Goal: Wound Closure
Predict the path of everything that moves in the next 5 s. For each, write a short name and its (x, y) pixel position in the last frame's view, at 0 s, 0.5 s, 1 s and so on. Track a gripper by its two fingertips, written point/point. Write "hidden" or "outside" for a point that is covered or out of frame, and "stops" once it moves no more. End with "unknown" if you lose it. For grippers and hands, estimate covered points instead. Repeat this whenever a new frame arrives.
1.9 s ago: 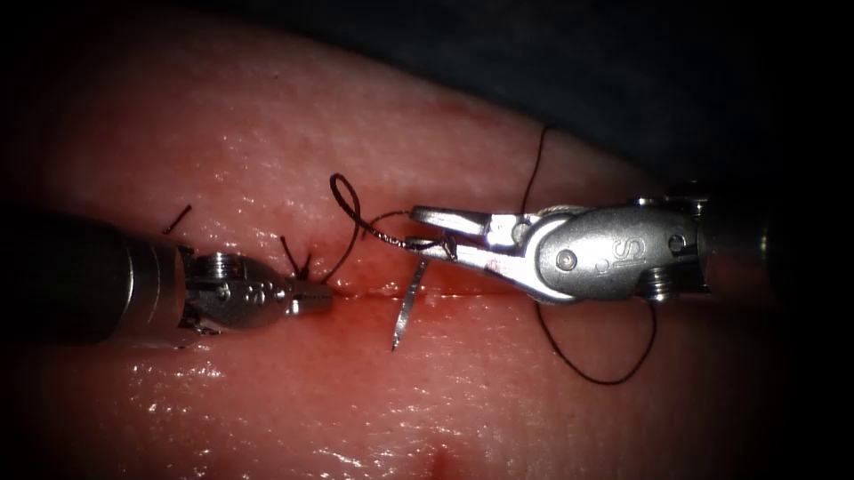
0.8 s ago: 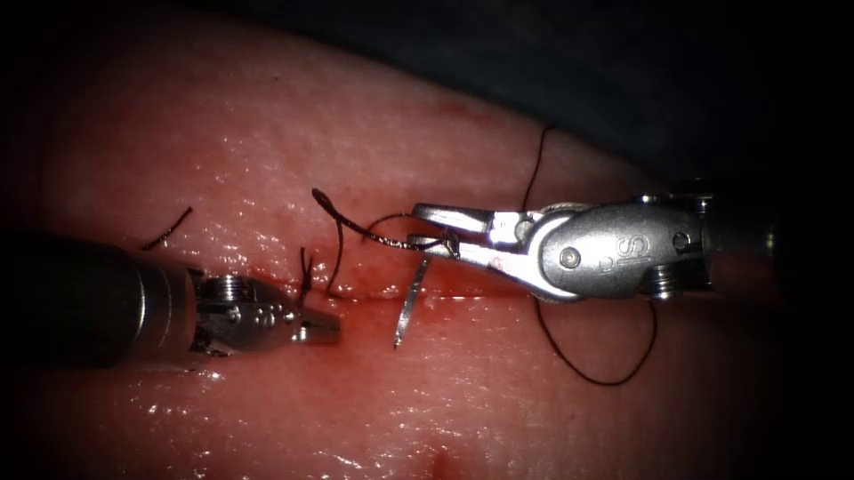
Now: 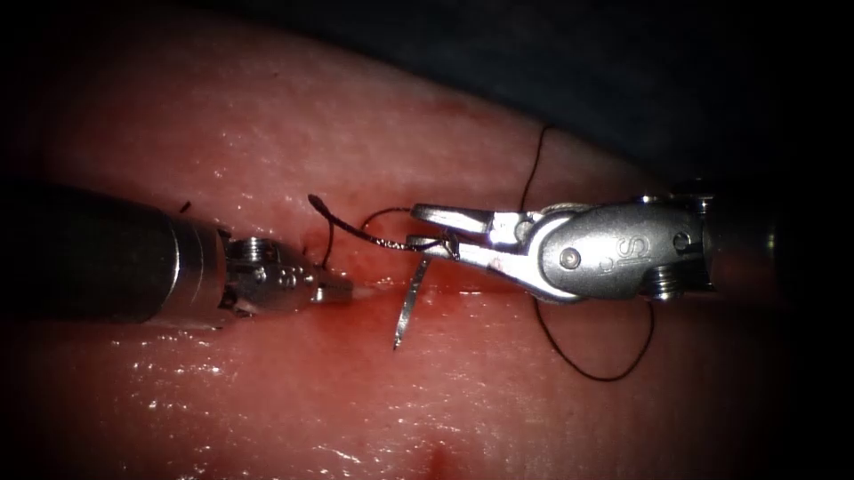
curved metal suture needle: (418, 285) (418, 285) (413, 282) (406, 267) (389, 258) (365, 259) (343, 276) (328, 278) (320, 282) (317, 278) (324, 273)
black suture thread: (467, 248) (475, 254) (469, 254) (440, 247) (423, 244) (409, 246) (407, 247) (407, 247) (410, 248) (418, 253) (426, 250)
left gripper: (354, 284)/(352, 295) (331, 291)/(328, 307) (317, 288)/(310, 324) (309, 285)/(304, 330) (306, 284)/(302, 332) (303, 282)/(303, 330) (302, 280)/(303, 328) (299, 279)/(302, 327) (295, 276)/(299, 323) (288, 275)/(294, 317) (296, 295)/(301, 328)
right gripper: (412, 211)/(406, 243) (412, 213)/(407, 245) (408, 211)/(402, 243) (394, 202)/(388, 233) (373, 196)/(367, 223) (344, 203)/(339, 228) (315, 221)/(311, 244) (301, 219)/(297, 244) (293, 231)/(288, 253) (293, 231)/(288, 253) (300, 227)/(297, 251)

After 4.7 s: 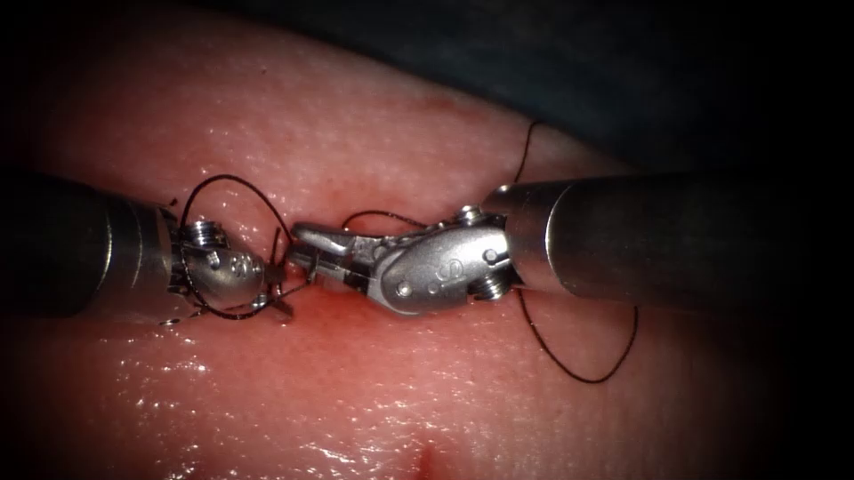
curved metal suture needle: (316, 276) (329, 271) (342, 265) (343, 258) (344, 252) (346, 249) (347, 252) (349, 260) (353, 267) (358, 273) (360, 283)
black suture thread: (422, 255) (429, 247) (436, 239) (437, 230) (436, 225) (436, 221) (434, 221) (434, 223) (438, 227) (442, 231) (445, 237)
left gripper: (286, 275)/(292, 315) (304, 308)/(306, 337) (322, 341)/(320, 358) (323, 351)/(321, 366) (321, 356)/(319, 371) (319, 362)/(317, 377) (318, 368)/(316, 384) (318, 372)/(316, 388) (316, 379)/(315, 395) (314, 388)/(313, 404) (312, 397)/(311, 413)
right gripper: (292, 231)/(288, 253) (306, 225)/(302, 249) (319, 220)/(316, 245) (322, 210)/(319, 235) (322, 197)/(319, 222) (322, 187)/(317, 210) (320, 189)/(314, 212) (322, 199)/(315, 218) (326, 211)/(319, 227) (330, 228)/(324, 239) (330, 245)/(326, 254)

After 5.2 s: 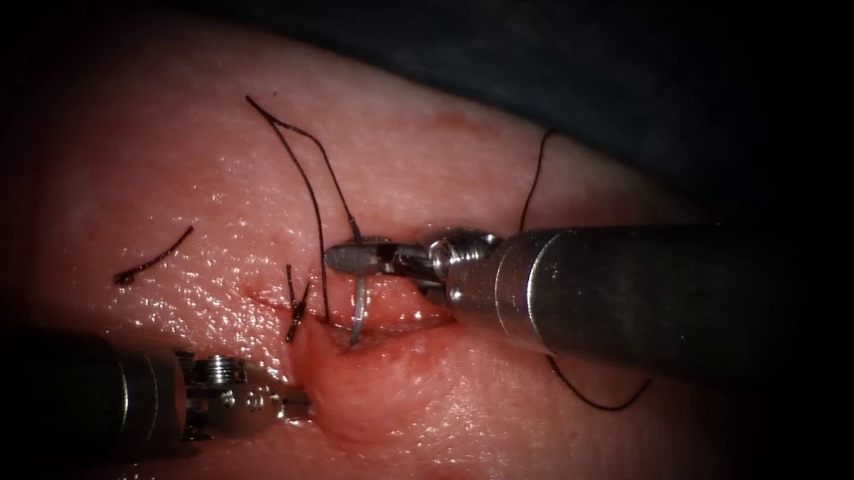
curved metal suture needle: (360, 287) (347, 300) (362, 316) (357, 286) (351, 269) (345, 262) (339, 255) (338, 255) (338, 257) (339, 259) (355, 271)
black suture thread: (446, 239) (431, 249) (442, 255) (430, 250) (427, 246) (429, 242) (431, 238) (430, 235) (429, 232) (428, 229) (438, 233)
left gripper: (311, 399)/(310, 415) (312, 403)/(311, 419) (308, 400)/(307, 417) (311, 384)/(310, 401) (312, 376)/(311, 393) (312, 373)/(311, 389) (312, 370)/(311, 386) (312, 370)/(311, 386) (312, 371)/(311, 387) (312, 372)/(311, 388) (310, 377)/(308, 393)
right gripper: (330, 251)/(326, 259) (314, 265)/(310, 272) (328, 283)/(326, 289) (331, 303)/(328, 309) (337, 291)/(332, 308) (346, 257)/(335, 294) (355, 224)/(338, 279) (343, 212)/(329, 260) (326, 205)/(317, 241) (310, 199)/(306, 221) (328, 213)/(319, 236)

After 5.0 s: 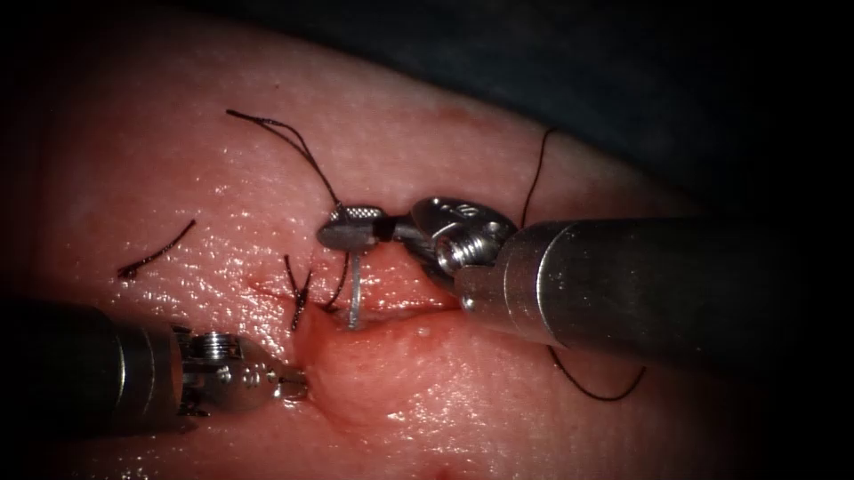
curved metal suture needle: (355, 271) (368, 275) (362, 280) (361, 285) (361, 290) (358, 288) (354, 273) (348, 259) (342, 248) stops
black suture thread: (438, 233) (450, 232) (446, 237) (446, 246) (447, 255) (445, 259) (439, 255) (434, 250) (430, 240) (430, 237) (426, 233)
right gripper: (328, 213)/(319, 236) (343, 232)/(339, 240) (335, 243)/(331, 249) (331, 274)/(328, 281) (328, 306)/(325, 313) (328, 317)/(321, 327) (335, 295)/(318, 314) (344, 268)/(321, 298) (366, 224)/(351, 265) (354, 185)/(336, 244) (322, 175)/(312, 239)

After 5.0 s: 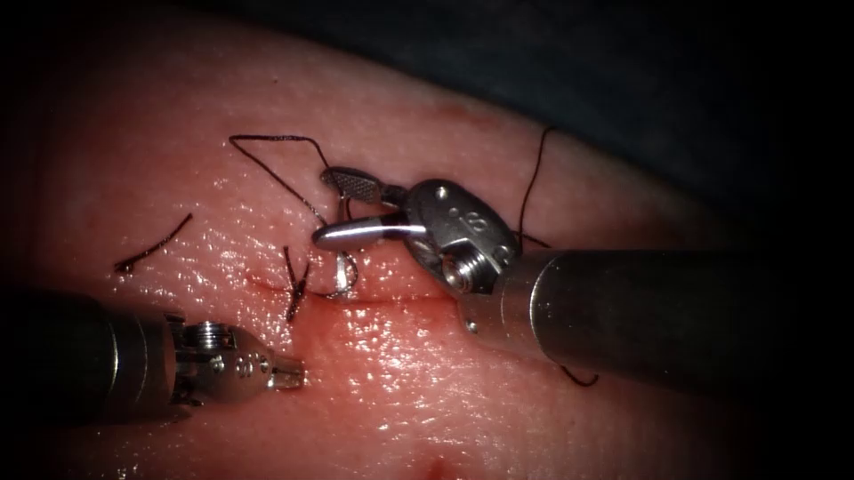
curved metal suture needle: (342, 248) (342, 252) (343, 256) (344, 265) (346, 279) (348, 292) (349, 279) (350, 260) (351, 248) stops
black suture thread: (426, 233) (425, 232) (425, 231) (428, 239) (433, 252) (439, 265) (439, 259) (437, 247) (438, 239) stops
right gripper: (322, 175)/(312, 239) (319, 184)/(311, 230) (317, 192)/(309, 222) (315, 223)/(308, 242) (312, 267)/(307, 282) (310, 311)/(306, 321) (328, 282)/(318, 304) (352, 234)/(335, 272) (361, 199)/(343, 250) (348, 182)/(340, 240) (329, 209)/(323, 249)

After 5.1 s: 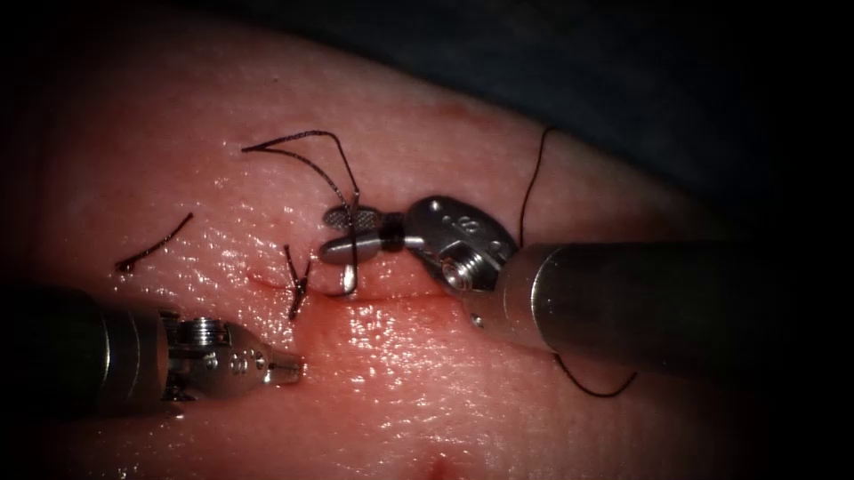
curved metal suture needle: (351, 247) (354, 243) (363, 254) (384, 258) (392, 262) (378, 278) (371, 299) (352, 295) (370, 273) (368, 253) (356, 253)
black suture thread: (438, 237) (441, 229) (449, 233) (463, 239) (467, 242) (458, 252) (454, 264) (454, 273) (462, 263) (447, 247) (443, 249)
left gripper: (302, 361)/(300, 377) (304, 362)/(302, 379) (305, 368)/(303, 385) (320, 387)/(318, 403) (331, 397)/(330, 414) (331, 407)/(330, 423) (328, 420)/(327, 436) (324, 415)/(323, 431) (334, 387)/(332, 403) stops
right gripper: (324, 216)/(319, 252) (326, 230)/(321, 241) (331, 256)/(327, 262) (350, 267)/(347, 274) (359, 273)/(357, 279) (347, 287)/(345, 294) (338, 307)/(335, 313) (327, 335)/(324, 340) (338, 311)/(335, 316) (360, 280)/(356, 291) (390, 289)/(385, 316)

